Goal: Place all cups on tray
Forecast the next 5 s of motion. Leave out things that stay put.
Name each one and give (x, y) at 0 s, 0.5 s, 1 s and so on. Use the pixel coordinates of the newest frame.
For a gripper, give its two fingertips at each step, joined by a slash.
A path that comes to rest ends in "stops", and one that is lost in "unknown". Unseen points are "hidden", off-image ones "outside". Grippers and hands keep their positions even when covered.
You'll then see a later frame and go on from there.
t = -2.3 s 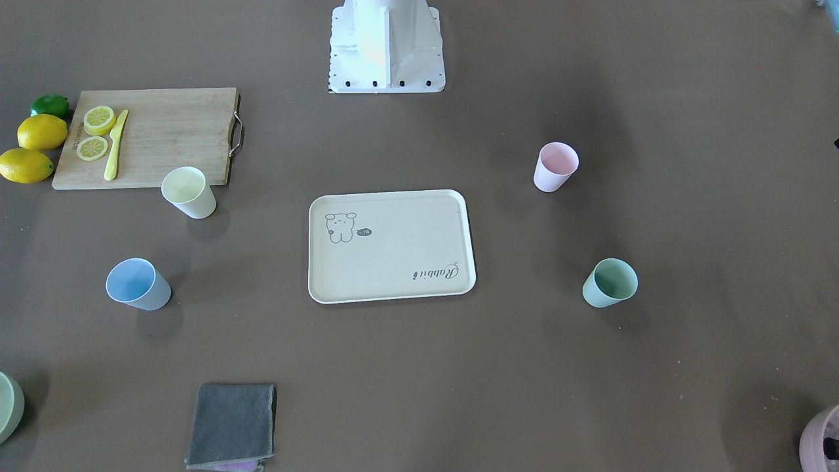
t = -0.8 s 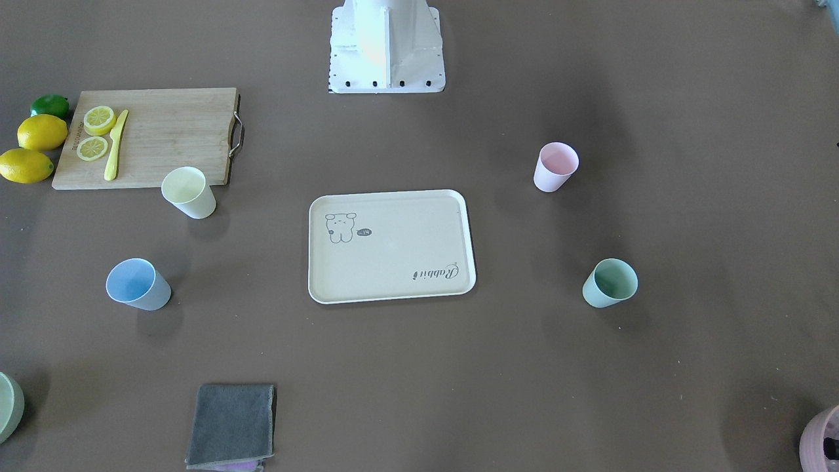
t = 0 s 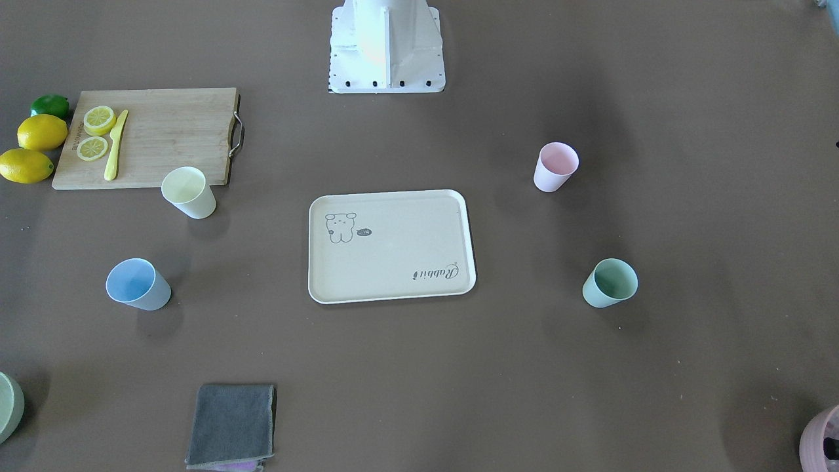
pink cup: (556, 167) (556, 167) (556, 167) (556, 167) (556, 167) (555, 166) (550, 166) (546, 165) (534, 164) (486, 164) (447, 168)
robot's left gripper: outside outside outside/(802, 177) (731, 186)/(689, 186) (643, 169)/(601, 169) (597, 156)/(560, 156) (586, 161)/(562, 161) (567, 169)/(558, 169) (551, 163)/(550, 163) (484, 162)/(483, 162) (451, 176)/(449, 177)
robot's right gripper: outside outside outside outside outside outside outside (2, 192)/outside (12, 188)/outside (52, 185)/outside (113, 182)/(65, 180)

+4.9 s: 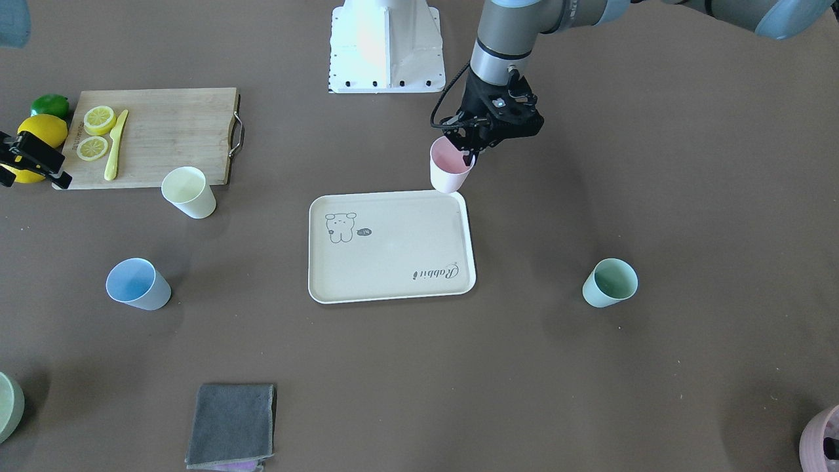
pink cup: (450, 164) (439, 180) (429, 196) (432, 200) (434, 205) stops
cream cup: (189, 193) (189, 193) (189, 193) (189, 193) (189, 193) (189, 193) (189, 193) (189, 193) (194, 193) (232, 193) (268, 194)
robot's left gripper: (454, 173)/(452, 173) (448, 187)/(447, 187) (450, 203)/(449, 203) (454, 206)/(452, 206) (454, 206)/(452, 207) (454, 209)/(453, 209) (452, 211)/(450, 211) (454, 209)/(446, 210) (474, 206)/(435, 209) (512, 219)/(463, 222) (591, 248)/(537, 246)
robot's right gripper: (97, 183)/(48, 181) (154, 181)/(107, 176) (181, 180)/(135, 175) (195, 180)/(150, 174) (189, 192)/(144, 185) (187, 194)/(142, 186) (186, 193)/(141, 185) (186, 193)/(144, 185) (181, 191)/(178, 190) (210, 192)/(208, 191) (270, 205)/(268, 205)

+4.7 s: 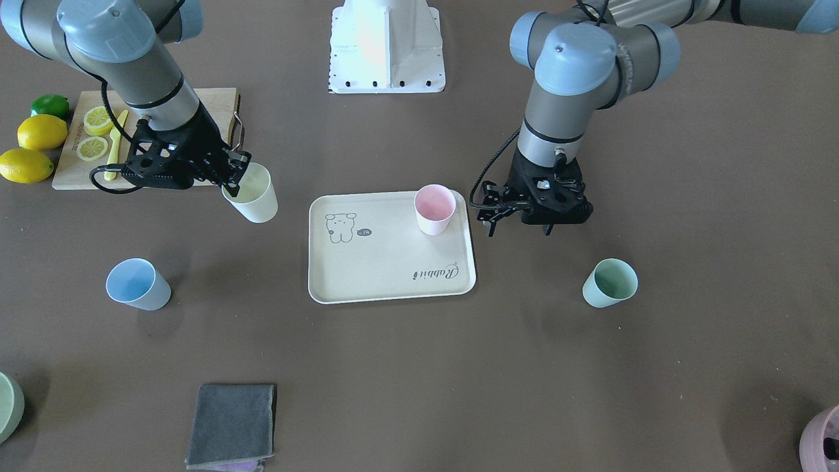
cream cup: (250, 193) (284, 196) (318, 200) (342, 202) stops
green cup: (610, 283) (610, 283) (610, 283) (610, 283) (610, 283) (610, 283) (603, 283) (591, 283) (548, 272) (492, 255) (474, 250)
robot's left gripper: (542, 233)/(491, 234) (641, 262)/(585, 258) (687, 283)/(631, 279) (692, 294)/(637, 289) (685, 288)/(632, 283) (665, 284)/(618, 280) (634, 281)/(619, 279) (619, 287)/(617, 287) (564, 276)/(562, 276) (506, 255)/(504, 255) (492, 250)/(491, 250)
robot's right gripper: (235, 194)/(233, 193) (298, 209)/(296, 209) (324, 203)/(322, 202) (326, 202)/(324, 202) (336, 205)/(310, 202) (327, 208)/(278, 203) (267, 222)/(214, 217) (171, 231)/(112, 225) (115, 248)/(54, 243) (101, 286)/(42, 284) (98, 286)/(41, 284)

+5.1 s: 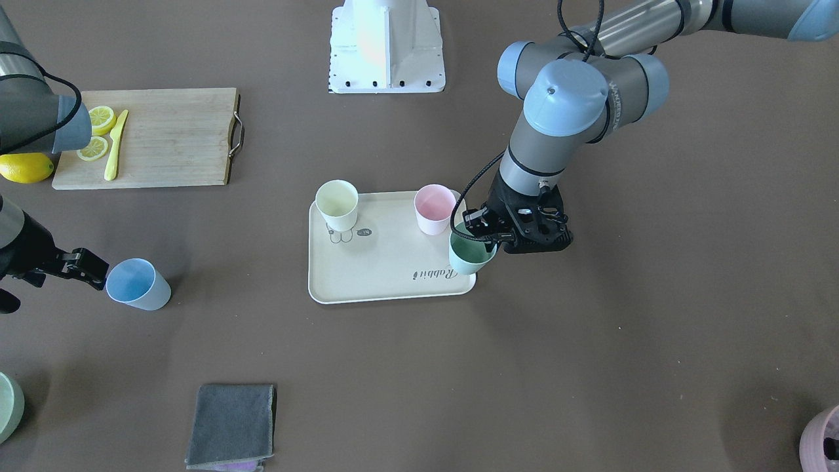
green cup: (472, 249) (468, 246) (459, 241) (449, 235) (444, 239) (443, 253) (445, 259) stops
blue cup: (138, 285) (138, 285) (138, 285) (138, 285) (138, 285) (138, 285) (138, 285) (138, 285) (175, 290) (218, 294) (314, 271)
robot's left gripper: (491, 249)/(489, 250) (489, 248)/(487, 248) (479, 241)/(478, 241) (467, 234)/(465, 234) (466, 238)/(464, 238) (465, 256)/(463, 256) (467, 261)/(457, 261) (486, 258)/(439, 259) (500, 265)/(450, 267) (546, 278)/(495, 278) (581, 282)/(530, 281)
robot's right gripper: (101, 285)/(45, 282) (120, 281)/(66, 278) (134, 280)/(81, 278) (137, 279)/(84, 277) (137, 279)/(83, 276) (137, 279)/(84, 277) (135, 281)/(83, 279) (125, 285)/(105, 285) (124, 294)/(121, 294) (198, 294)/(196, 294) (298, 271)/(295, 271)

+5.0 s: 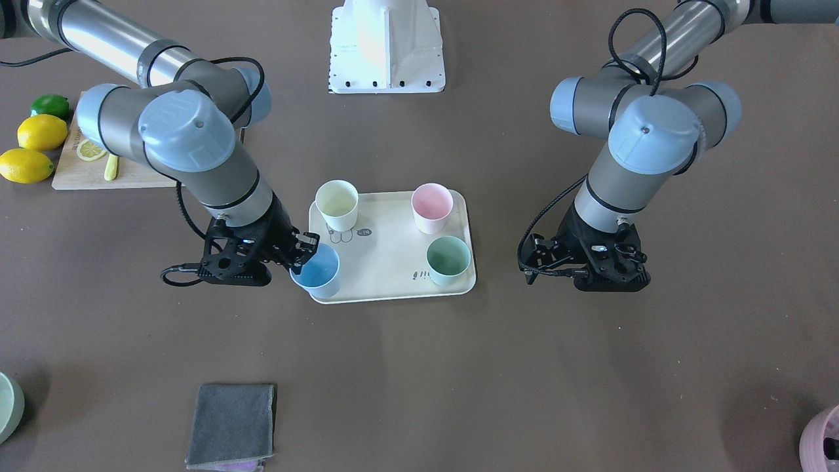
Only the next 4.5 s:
blue cup: (316, 270) (324, 269) (332, 268) stops
robot's left gripper: (582, 282)/(530, 281) (588, 284)/(536, 283) (613, 279)/(559, 275) (705, 254)/(649, 245) outside/(785, 229) outside/(837, 218) outside outside stops
robot's right gripper: (298, 270)/(296, 270) (320, 265)/(318, 265) (331, 274)/(299, 272) (227, 288)/(171, 286) (5, 291)/outside outside outside stops

